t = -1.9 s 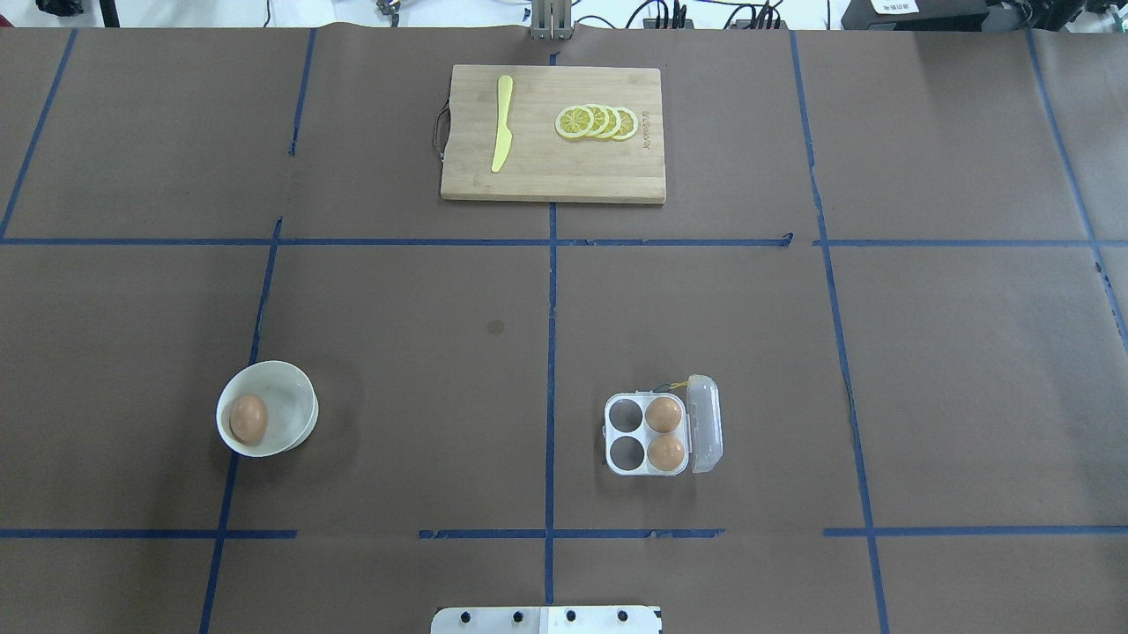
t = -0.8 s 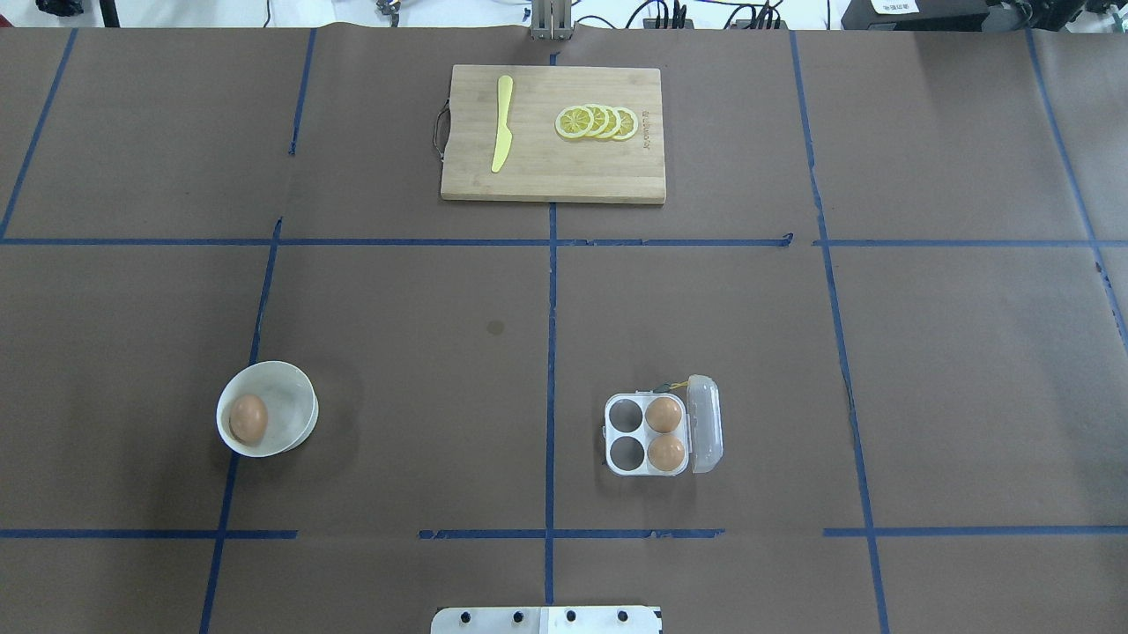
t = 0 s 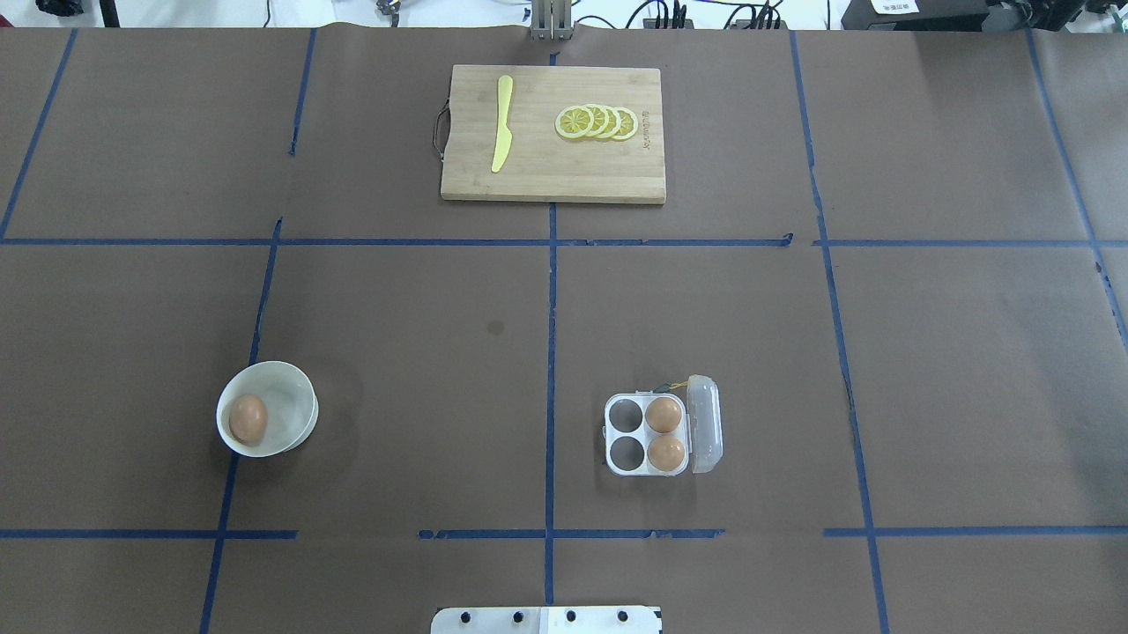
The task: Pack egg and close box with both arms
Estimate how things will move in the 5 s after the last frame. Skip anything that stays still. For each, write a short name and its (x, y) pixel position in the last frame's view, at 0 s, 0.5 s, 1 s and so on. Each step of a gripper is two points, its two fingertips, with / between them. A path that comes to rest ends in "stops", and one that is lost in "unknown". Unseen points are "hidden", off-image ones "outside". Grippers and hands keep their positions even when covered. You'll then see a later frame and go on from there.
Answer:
brown egg: (248, 417) (248, 417) (248, 417) (248, 417) (248, 417) (248, 417) (251, 418) (258, 418) (265, 419) (281, 393) (319, 302)
robot's left gripper: outside (41, 198)/(94, 224) (189, 299)/(237, 299) (212, 353)/(260, 347) (219, 383)/(266, 377) (228, 405)/(275, 400) (234, 419)/(281, 415) (245, 418)/(292, 414) (256, 414)/(302, 411) (259, 392)/(293, 394) (250, 290)/(285, 301)

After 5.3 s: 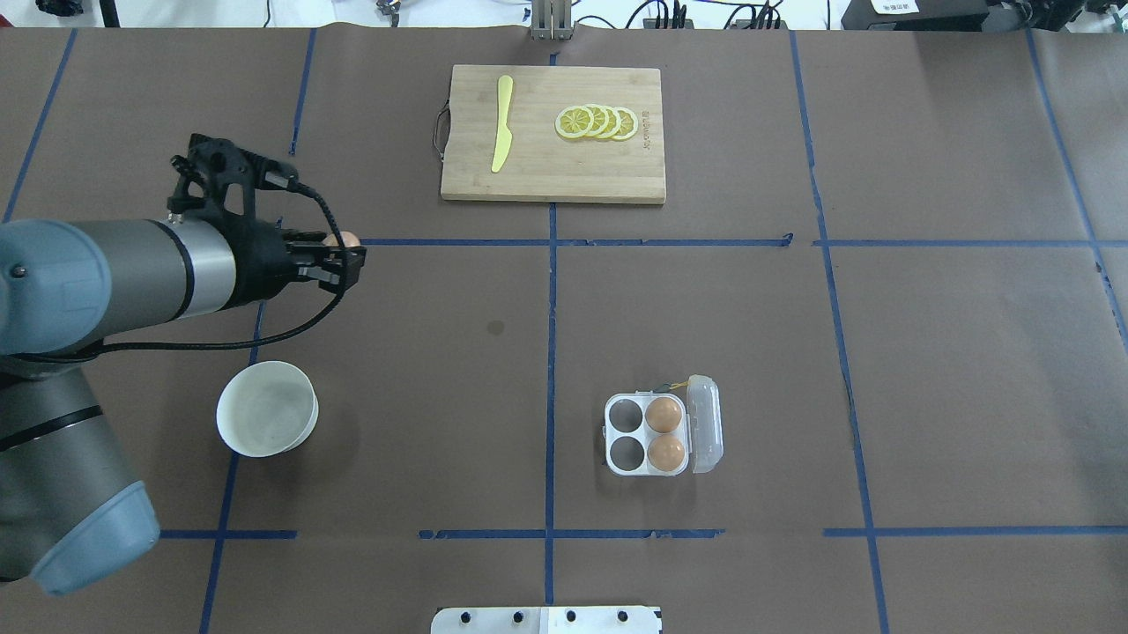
brown egg: (342, 247) (467, 242) (560, 304) (634, 360) (651, 395) (646, 400) (638, 406) (627, 413) stops
robot's left gripper: (327, 244)/(362, 257) (456, 223)/(485, 242) (565, 289)/(587, 320) (642, 343)/(659, 376) (653, 379)/(669, 411) (649, 383)/(665, 416) (642, 383)/(659, 420) (642, 381)/(662, 423) (636, 337)/(659, 381) (546, 259)/(572, 295) (326, 164)/(365, 196)

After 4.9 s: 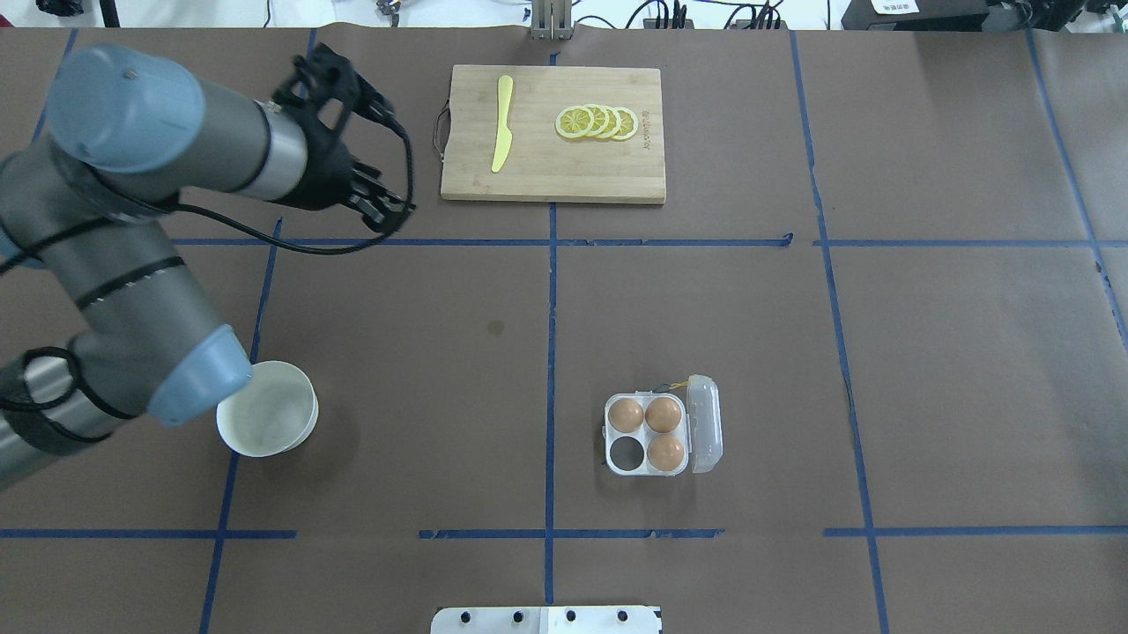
robot's left gripper: (377, 182)/(408, 210) (128, 167)/(191, 200) outside outside outside outside outside outside outside stops
robot's right gripper: outside outside outside outside outside (1016, 306)/(1041, 306) (899, 375)/(899, 375) (737, 421)/(737, 421) (665, 446)/(665, 446) (715, 398)/(718, 399) (812, 329)/(855, 329)

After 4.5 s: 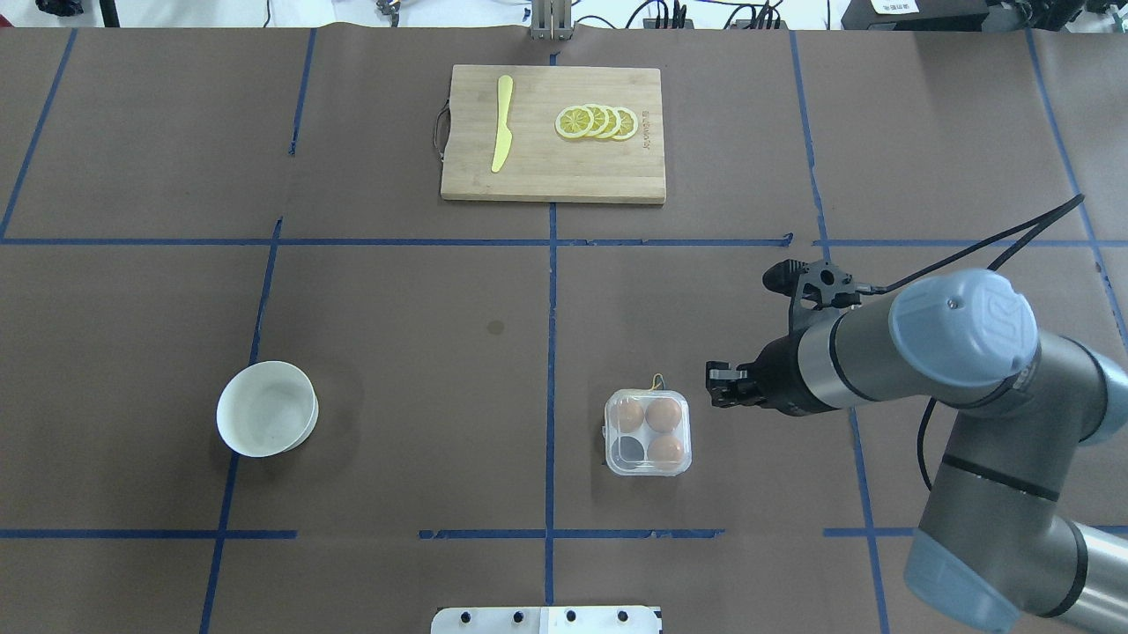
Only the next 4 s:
robot's right gripper: (713, 400)/(716, 400) (808, 331)/(851, 331) (1025, 277)/(1095, 259) outside outside outside stops

